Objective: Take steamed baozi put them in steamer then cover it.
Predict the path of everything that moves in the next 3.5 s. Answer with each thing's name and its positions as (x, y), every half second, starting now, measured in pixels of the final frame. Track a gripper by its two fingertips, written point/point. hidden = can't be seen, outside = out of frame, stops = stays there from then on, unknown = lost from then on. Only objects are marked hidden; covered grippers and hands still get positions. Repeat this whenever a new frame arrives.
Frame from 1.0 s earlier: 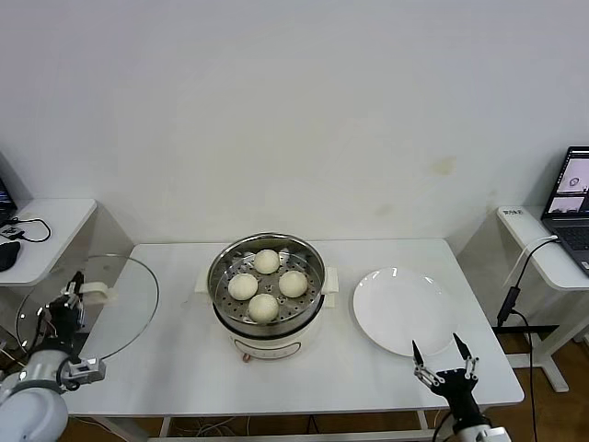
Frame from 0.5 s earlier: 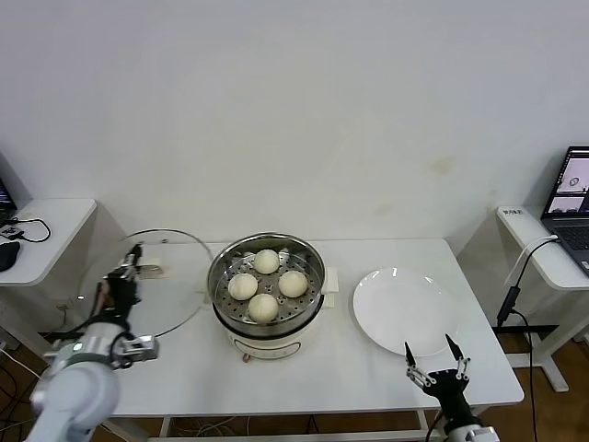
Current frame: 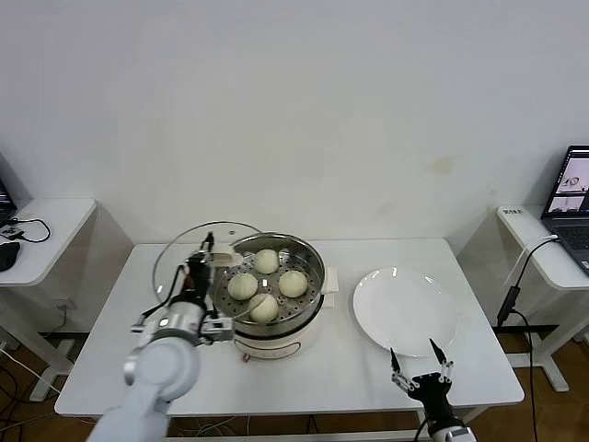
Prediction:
glass lid with white handle: (214, 273) (252, 272) (265, 278) stops
robot's left gripper: (206, 222)/(207, 225) (247, 221)/(248, 224) (262, 226)/(262, 229) (263, 231)/(263, 234) (262, 224)/(265, 236) (257, 224)/(264, 251) (230, 245)/(248, 273) (157, 296)/(202, 308)
robot's right gripper: (437, 333)/(398, 340) (428, 337)/(390, 345) (424, 340)/(386, 349) (422, 342)/(385, 351) (420, 342)/(383, 352) (418, 343)/(381, 354) (416, 346)/(379, 357) (413, 349)/(377, 360)

